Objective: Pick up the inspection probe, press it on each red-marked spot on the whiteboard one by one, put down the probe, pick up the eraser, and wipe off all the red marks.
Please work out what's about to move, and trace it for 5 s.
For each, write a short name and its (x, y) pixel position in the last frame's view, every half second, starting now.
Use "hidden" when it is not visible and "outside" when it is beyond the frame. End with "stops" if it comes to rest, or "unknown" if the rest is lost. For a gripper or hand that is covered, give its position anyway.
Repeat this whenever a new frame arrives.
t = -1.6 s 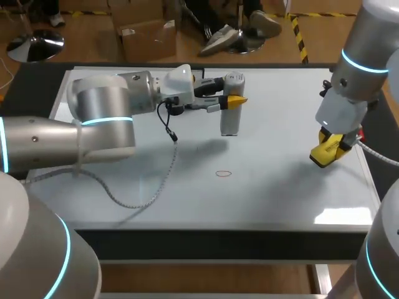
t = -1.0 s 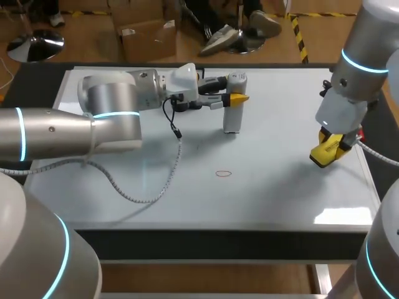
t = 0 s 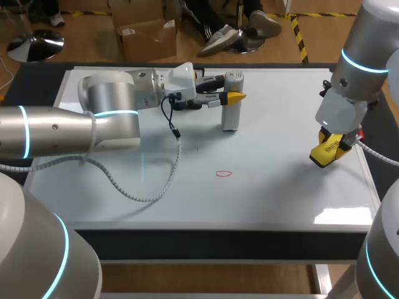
grey inspection probe: (233, 100) (233, 82) (234, 64) (233, 51) (232, 38) (231, 35) (231, 35) (231, 35) (231, 35) hidden hidden
yellow whiteboard eraser: (329, 148) (329, 148) (329, 148) (329, 148) (329, 148) (329, 148) (319, 142) (286, 131) (250, 122) (223, 122) (217, 122)
robot's left gripper: (238, 86) (242, 68) (242, 48) (240, 26) (239, 18) stops
robot's right gripper: (331, 149) (331, 149) (331, 149) (331, 149) (331, 149) (331, 149) (326, 144) (289, 126) (250, 121) (223, 121) (217, 122)

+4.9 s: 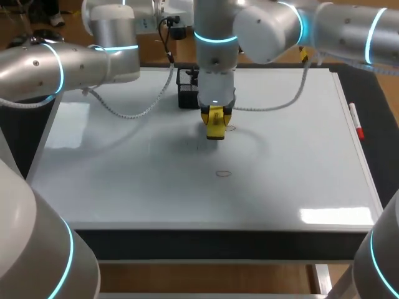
yellow whiteboard eraser: (216, 122) (221, 124) (226, 126) (232, 128) (242, 127) (256, 128) (281, 130) (302, 136) (307, 138) stops
robot's right gripper: (217, 122) (216, 123) (222, 126) (233, 128) (243, 129) (256, 126) (283, 128) (304, 135) (309, 137) stops

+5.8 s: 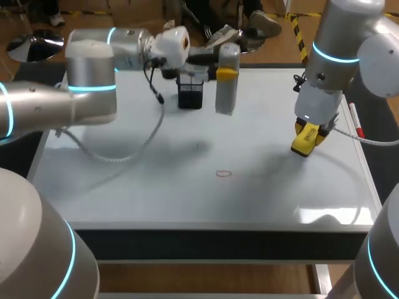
grey inspection probe: (228, 79) (227, 102) (226, 125) (225, 143) (226, 144) (227, 145) (228, 146) (223, 140) (202, 118) (174, 99) (148, 89)
robot's left gripper: (235, 62) (232, 99) (231, 121) (233, 130) (236, 133) (236, 134) (236, 135) (232, 128) (209, 105) (178, 85) (152, 75)

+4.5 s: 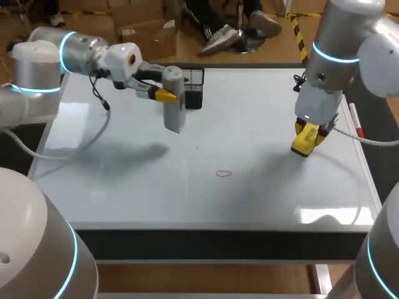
grey inspection probe: (174, 99) (148, 89) (138, 83) stops
yellow whiteboard eraser: (307, 138) (307, 138) (307, 138) (305, 139) (290, 146) (253, 157) (224, 163) (210, 168) (213, 172) (217, 175) (228, 174)
robot's left gripper: (178, 85) (152, 75) (141, 69) stops
robot's right gripper: (310, 137) (310, 137) (310, 137) (310, 137) (293, 144) (254, 157) (223, 161) (208, 169) (209, 172) (219, 174) (232, 175)

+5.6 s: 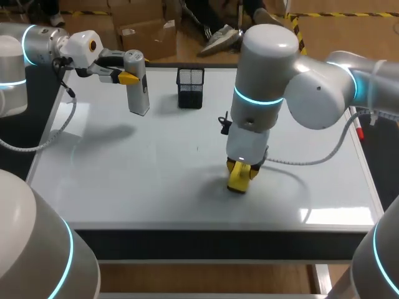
yellow whiteboard eraser: (241, 173) (244, 163) (247, 152) (247, 140) (247, 126) (244, 110) (241, 101) (237, 100) (234, 99) stops
robot's right gripper: (243, 173) (248, 157) (249, 150) (252, 144) (247, 124) (246, 109) (240, 100) (236, 97) (234, 98) (236, 98) (245, 94)

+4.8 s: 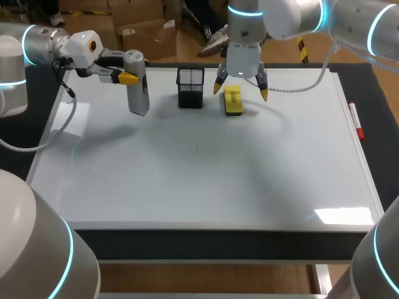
grey inspection probe: (137, 82) (137, 82) (137, 82) (137, 82) (138, 82) (145, 66) (158, 49) (173, 44) (183, 45) (189, 46) (190, 47)
robot's left gripper: (140, 68) (140, 68) (140, 68) (140, 68) (140, 68) (151, 51) (162, 34) (178, 26) (188, 28) (193, 30) (195, 31)
robot's right gripper: (241, 97) (254, 87) (268, 76) (278, 68) stops

